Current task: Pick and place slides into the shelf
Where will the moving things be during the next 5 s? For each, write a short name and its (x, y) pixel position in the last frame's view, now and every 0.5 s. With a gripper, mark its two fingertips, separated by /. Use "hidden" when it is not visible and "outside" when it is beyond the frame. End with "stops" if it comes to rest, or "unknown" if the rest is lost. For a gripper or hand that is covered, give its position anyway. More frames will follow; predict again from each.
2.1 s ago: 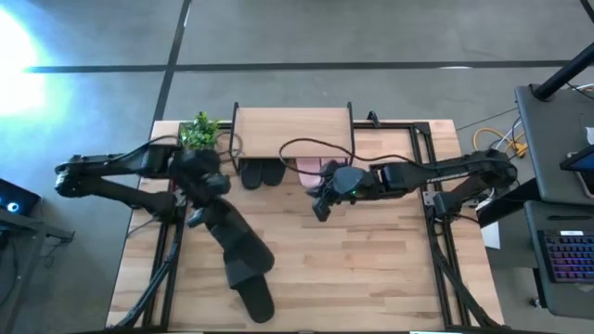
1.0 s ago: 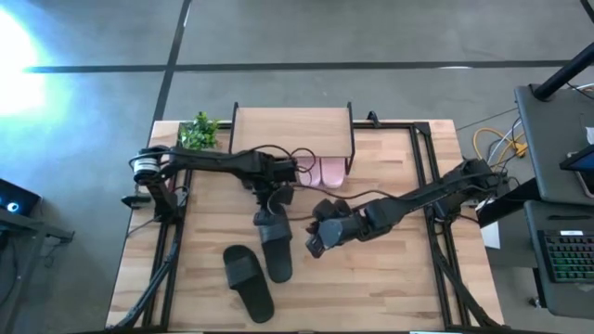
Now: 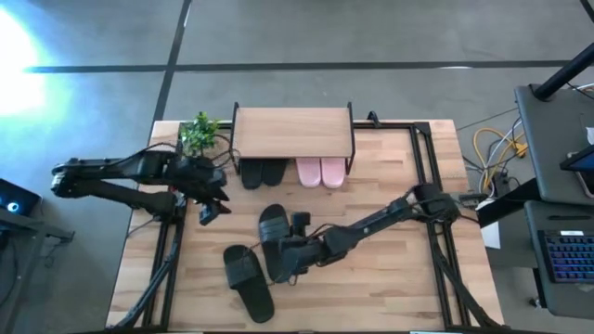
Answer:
black slide sandal: (276, 243) (274, 239) (263, 211) (273, 157) (282, 128) stops
robot's left gripper: (227, 199)/(228, 209) (220, 201)/(221, 211) (212, 202)/(213, 212) (208, 195)/(209, 204) (206, 186)/(208, 196) (209, 181)/(212, 191) (211, 184)/(214, 193) (209, 185)/(212, 194) (212, 200)/(213, 209) (211, 243)/(210, 248) (218, 256)/(217, 258)
robot's right gripper: (284, 243)/(285, 233) (272, 231)/(272, 224) (267, 202)/(267, 202) (277, 139)/(277, 138) (281, 114)/(281, 114) (282, 118)/(282, 116) (284, 127)/(284, 118) (276, 143)/(277, 133) (274, 239)/(272, 228) (265, 286)/(265, 274) (260, 305)/(260, 301)

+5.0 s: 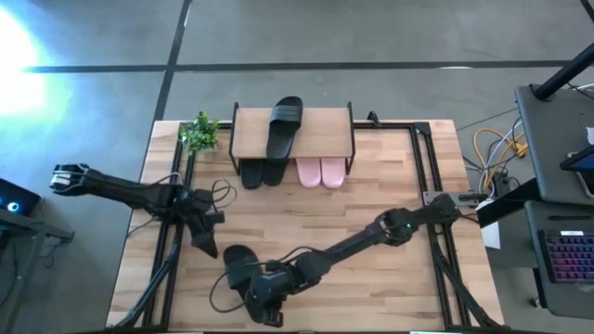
black slide sandal: (249, 283) (247, 268) (263, 250) (278, 252) (278, 252) (278, 252) (276, 247) (284, 215) (308, 156) (317, 129) (311, 127)
robot's left gripper: (218, 256)/(217, 258) (215, 259)/(216, 261) (234, 249)/(235, 252) (256, 228)/(257, 232) (248, 227)/(248, 231) (246, 226)/(246, 230) (246, 229)/(246, 233) (246, 230)/(246, 234) (248, 226)/(248, 231) (249, 223)/(249, 227) (250, 218)/(251, 223)
robot's right gripper: (260, 305)/(260, 301) (250, 265)/(250, 265) (254, 247)/(254, 247) (277, 251)/(277, 251) (284, 255)/(285, 244) (278, 245)/(277, 232) (271, 239)/(271, 233) (275, 210)/(275, 210) (315, 129)/(315, 128) (311, 111)/(311, 111) (302, 111)/(302, 111)

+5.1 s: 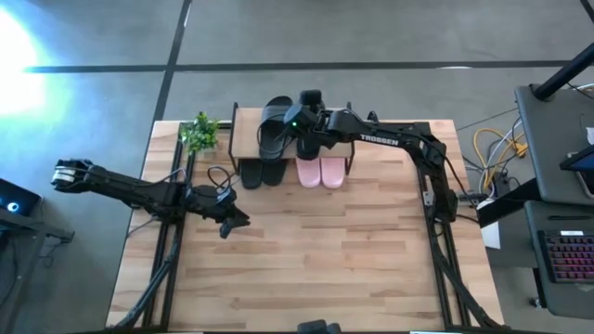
robot's left gripper: (250, 218)/(251, 222) (249, 220)/(250, 224) (249, 220)/(250, 224) (248, 223)/(249, 227) (252, 223)/(251, 227) (250, 213)/(247, 217) (242, 213)/(239, 217) (232, 208)/(228, 212) (214, 195)/(212, 201) (221, 194)/(218, 199) (232, 198)/(230, 204)
robot's right gripper: (304, 113)/(304, 113) (307, 117)/(308, 113) (310, 127)/(310, 121) (304, 132)/(305, 126) (283, 177)/(287, 173) (259, 222)/(262, 218) (253, 234)/(253, 231) (340, 199)/(339, 196) (364, 191)/(363, 188) (370, 193)/(369, 191) (367, 207)/(366, 204)

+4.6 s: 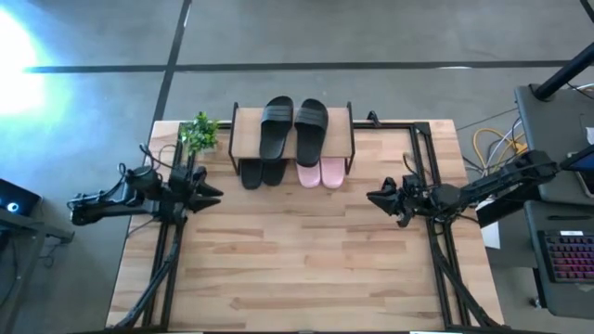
robot's left gripper: (223, 194)/(220, 200) (233, 199)/(231, 204) (236, 192)/(235, 197) stops
robot's right gripper: (368, 196)/(367, 194) (366, 208)/(365, 205) stops

